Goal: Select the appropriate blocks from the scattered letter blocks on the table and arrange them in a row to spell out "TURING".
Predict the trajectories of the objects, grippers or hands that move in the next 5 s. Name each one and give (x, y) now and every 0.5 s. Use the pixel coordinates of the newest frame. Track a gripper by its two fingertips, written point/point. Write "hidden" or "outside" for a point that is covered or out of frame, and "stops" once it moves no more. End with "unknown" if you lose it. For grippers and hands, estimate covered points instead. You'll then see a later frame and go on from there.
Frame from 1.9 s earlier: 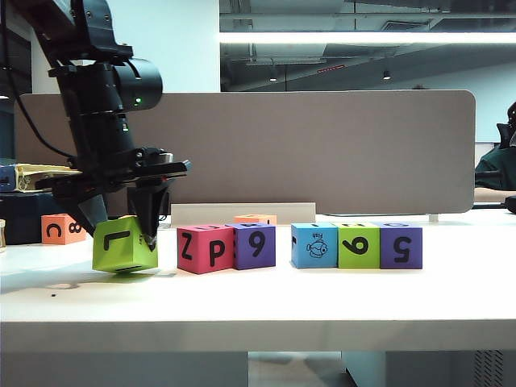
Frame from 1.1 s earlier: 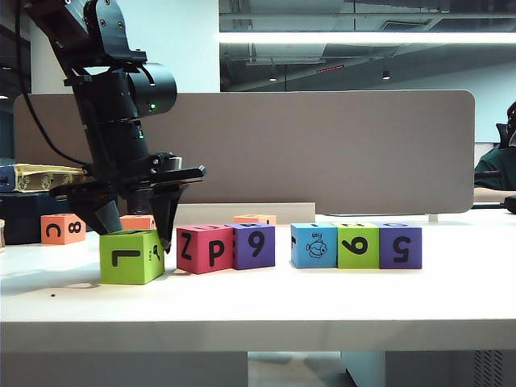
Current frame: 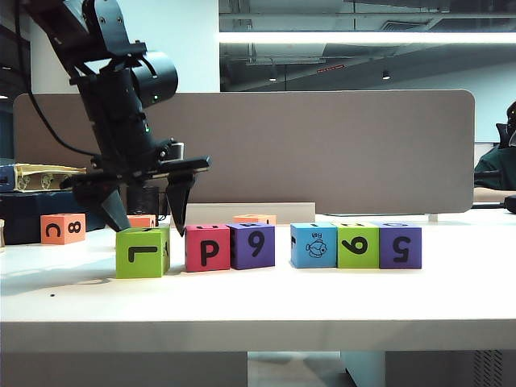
green block with letter L: (143, 252) (143, 252) (143, 252) (145, 252) (156, 252) (173, 250) (177, 249) (180, 247) (187, 246) (195, 243) (198, 244)
red block with letter p: (207, 248) (207, 248) (207, 248) (207, 248) (207, 248) (214, 247) (218, 246) (222, 245) (228, 244) (235, 243) (239, 243)
purple block with number 9: (251, 246) (251, 246) (251, 246) (251, 246) (251, 246) (254, 246) (258, 245) (262, 244) (268, 244) (276, 244) (279, 244)
robot's left gripper: (134, 242)/(182, 236) (90, 196)/(125, 201) (91, 238)/(96, 239) (100, 257)/(108, 258) (115, 255)/(122, 256) (139, 271)/(146, 270) (140, 268)/(146, 268) (153, 260)/(156, 260) (163, 252)/(165, 252) (171, 244)/(174, 244) (178, 242)/(180, 242)

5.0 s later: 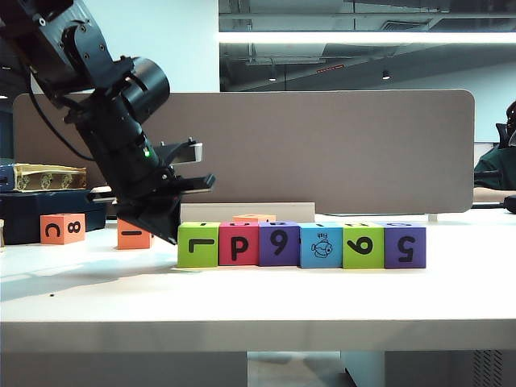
robot's left gripper: (178, 244)/(180, 244) (186, 251)/(188, 251) (157, 243)/(160, 243) (218, 155)/(221, 155) (231, 165)/(234, 164) (232, 164)/(235, 163) stops

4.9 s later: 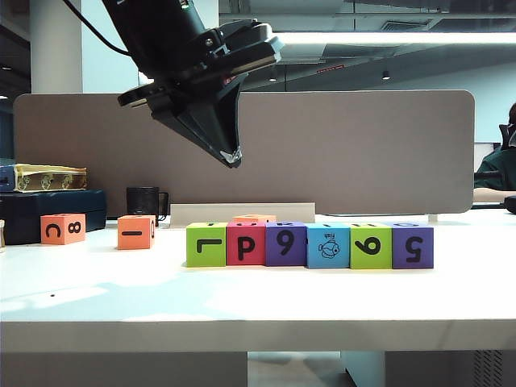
robot's left gripper: (234, 162)/(237, 161) (236, 160)/(239, 160) (236, 160)/(239, 159) (221, 143)/(224, 144) (81, 122)/(84, 122) outside outside outside outside stops

